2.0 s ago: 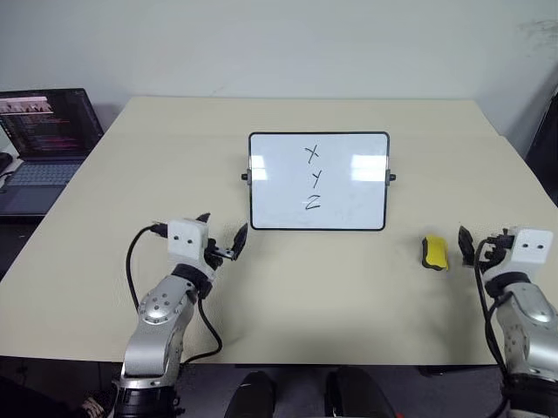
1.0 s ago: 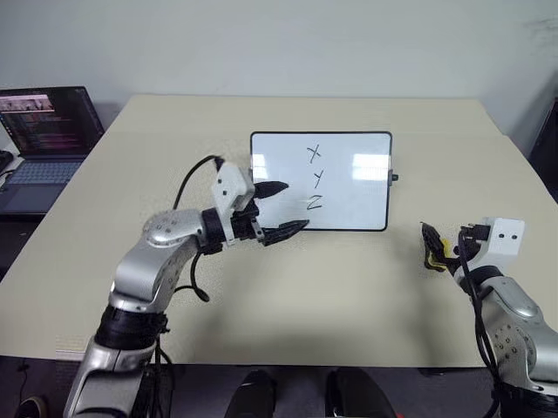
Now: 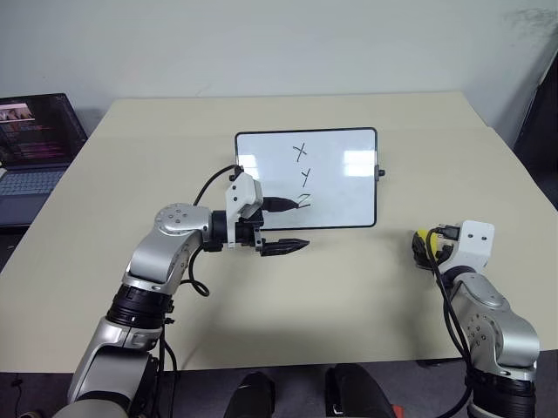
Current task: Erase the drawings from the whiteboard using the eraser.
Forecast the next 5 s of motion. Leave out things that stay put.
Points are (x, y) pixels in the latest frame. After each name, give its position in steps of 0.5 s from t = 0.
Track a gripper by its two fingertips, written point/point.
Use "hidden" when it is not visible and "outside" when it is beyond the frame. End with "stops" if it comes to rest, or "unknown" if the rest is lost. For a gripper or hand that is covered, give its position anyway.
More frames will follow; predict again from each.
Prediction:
yellow and black eraser: (425, 248) (425, 248) (425, 248) (425, 248) (425, 248) (426, 246) (418, 233) (338, 160) (306, 146) (297, 148) (292, 151)
left gripper: (299, 206)/(310, 242) (298, 209)/(308, 246) (295, 212)/(306, 249) (290, 217)/(303, 251) (296, 216)/(306, 254) (296, 216)/(306, 253) (275, 197)/(295, 227) (235, 172)/(267, 192) (230, 162)/(263, 182) stops
right gripper: (415, 233)/(445, 228) (412, 235)/(441, 228) (416, 236)/(440, 227) (412, 235)/(439, 228) (403, 235)/(438, 228) (415, 235)/(439, 227) (404, 224)/(426, 219) (323, 159)/(343, 146) (298, 149)/(316, 136) (289, 153)/(306, 139) (283, 156)/(301, 142)

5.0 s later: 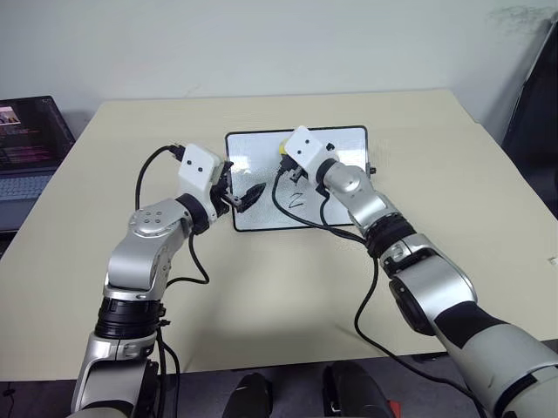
yellow and black eraser: (292, 151) (290, 152) (309, 155) (323, 155) (305, 148) (290, 156) (304, 148) (331, 182) (334, 185) (329, 173) (313, 163)
left gripper: (234, 162)/(266, 183) (234, 161)/(267, 182) (239, 162)/(270, 183) (240, 162)/(271, 183) (242, 163)/(273, 184) (242, 164)/(273, 185) (242, 165)/(273, 185) (220, 171)/(251, 190) (219, 175)/(250, 194) (216, 179)/(247, 198) (214, 187)/(244, 206)
right gripper: (283, 156)/(301, 142) (282, 158)/(300, 143) (301, 161)/(317, 146) (315, 160)/(332, 146) (297, 152)/(314, 138) (282, 161)/(299, 147) (296, 152)/(313, 138) (311, 180)/(333, 169) (315, 185)/(334, 171) (314, 174)/(330, 159) (303, 166)/(317, 150)

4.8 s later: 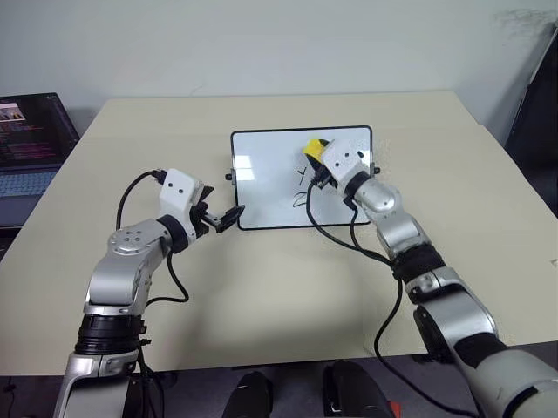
yellow and black eraser: (317, 153) (306, 178) (305, 180) (303, 161) (301, 174) (337, 160) (349, 180) (361, 199) (364, 208) (331, 187) (302, 202)
left gripper: (214, 187)/(244, 206) (214, 187)/(245, 206) (220, 190)/(250, 209) (222, 190)/(252, 209) (222, 190)/(253, 209) (221, 188)/(252, 207) (226, 191)/(255, 211) (230, 194)/(258, 215) (235, 197)/(263, 220) (232, 197)/(258, 221) (225, 199)/(251, 222)
right gripper: (306, 155)/(322, 139) (297, 182)/(310, 166) (297, 187)/(307, 170) (295, 166)/(310, 151) (294, 181)/(307, 164) (319, 158)/(339, 146) (333, 178)/(351, 165) (347, 199)/(363, 184) (350, 209)/(365, 193) (319, 189)/(334, 174) (293, 207)/(303, 191)

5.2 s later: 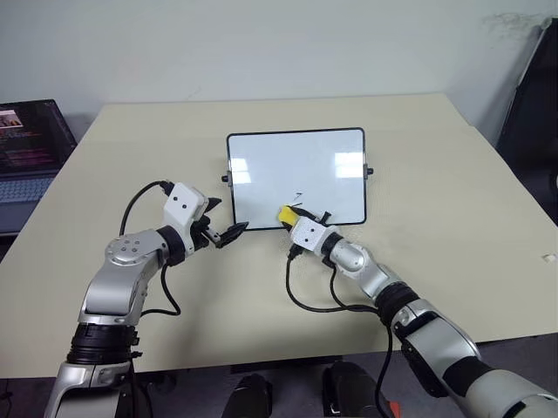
yellow and black eraser: (291, 218) (320, 183) (311, 194) (311, 200) (300, 216) (296, 219) (314, 199) (388, 224) (418, 232) (419, 240) (419, 240)
left gripper: (222, 200)/(248, 222) (226, 214)/(250, 237) (227, 218)/(251, 241) (227, 219)/(252, 242) (229, 219)/(253, 242) (231, 219)/(255, 243) (240, 216)/(263, 240) (277, 212)/(294, 246) (308, 211)/(320, 248) (310, 209)/(323, 246) (292, 206)/(311, 239)
right gripper: (282, 223)/(291, 206) (310, 185)/(320, 170) (300, 199)/(308, 181) (301, 206)/(308, 189) (291, 223)/(296, 206) (287, 225)/(291, 208) (303, 202)/(314, 186) (375, 222)/(395, 214) (405, 225)/(429, 219) (404, 226)/(433, 220) (403, 210)/(441, 209)

